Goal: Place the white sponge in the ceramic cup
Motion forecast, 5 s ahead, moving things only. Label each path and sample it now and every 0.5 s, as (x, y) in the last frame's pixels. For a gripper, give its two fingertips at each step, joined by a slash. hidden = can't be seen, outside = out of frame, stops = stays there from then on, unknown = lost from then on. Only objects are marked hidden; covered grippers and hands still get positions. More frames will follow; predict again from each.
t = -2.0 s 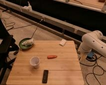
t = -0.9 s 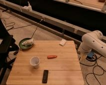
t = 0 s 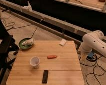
robot's right gripper: (82, 60)/(79, 50) (81, 57)/(79, 47) (78, 51)/(77, 42) (68, 46)/(68, 39) (66, 46)/(66, 38) (64, 44)/(66, 37) (64, 44)/(66, 38) (63, 45)/(66, 39) (63, 46)/(65, 40) (64, 43)/(67, 38) (64, 43)/(68, 39)

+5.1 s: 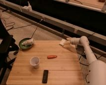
white sponge: (63, 42) (63, 42) (63, 42) (63, 42) (63, 42) (63, 43) (63, 43) (64, 42) (61, 41) (56, 43) (51, 46)
robot's right gripper: (64, 44)/(68, 39) (63, 46)/(66, 41) (62, 45)/(65, 41) (62, 46)/(65, 42) (63, 46)/(64, 44) (63, 45)/(63, 44) (64, 44)/(64, 43) (64, 42)/(64, 42) (62, 42)/(62, 41) (57, 44)/(57, 43) (53, 47)/(53, 46)

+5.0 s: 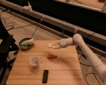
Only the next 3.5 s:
white sponge: (51, 46) (51, 46) (48, 46) (41, 52) (35, 57) (33, 60) (34, 60) (35, 61)
robot's right gripper: (53, 47)/(53, 46) (53, 47)/(53, 46) (50, 47)/(49, 47) (43, 53)/(43, 52) (37, 58)/(37, 57) (36, 61)/(36, 60) (38, 59)/(37, 59) (39, 63)/(37, 58)

